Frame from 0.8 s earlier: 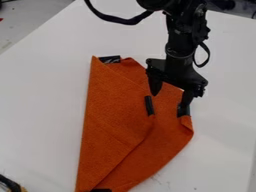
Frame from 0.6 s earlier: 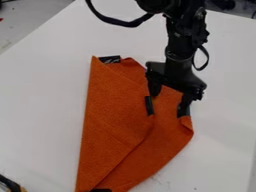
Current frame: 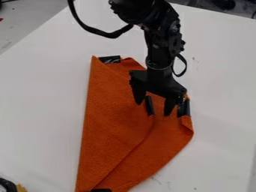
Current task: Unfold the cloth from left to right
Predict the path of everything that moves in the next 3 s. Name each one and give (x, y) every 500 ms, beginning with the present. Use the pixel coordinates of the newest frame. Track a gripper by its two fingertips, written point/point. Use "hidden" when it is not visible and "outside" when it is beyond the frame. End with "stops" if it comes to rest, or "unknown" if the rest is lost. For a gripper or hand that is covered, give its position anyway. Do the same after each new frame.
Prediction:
orange cloth: (126, 124) (126, 124) (127, 124) (124, 124) (111, 125) (107, 124) (105, 124)
black robot gripper: (139, 104)/(166, 115) (140, 108)/(156, 114) (139, 105)/(142, 106) (89, 101)/(92, 101) (53, 103)/(56, 103) (26, 92)/(46, 95) (9, 85)/(40, 91)

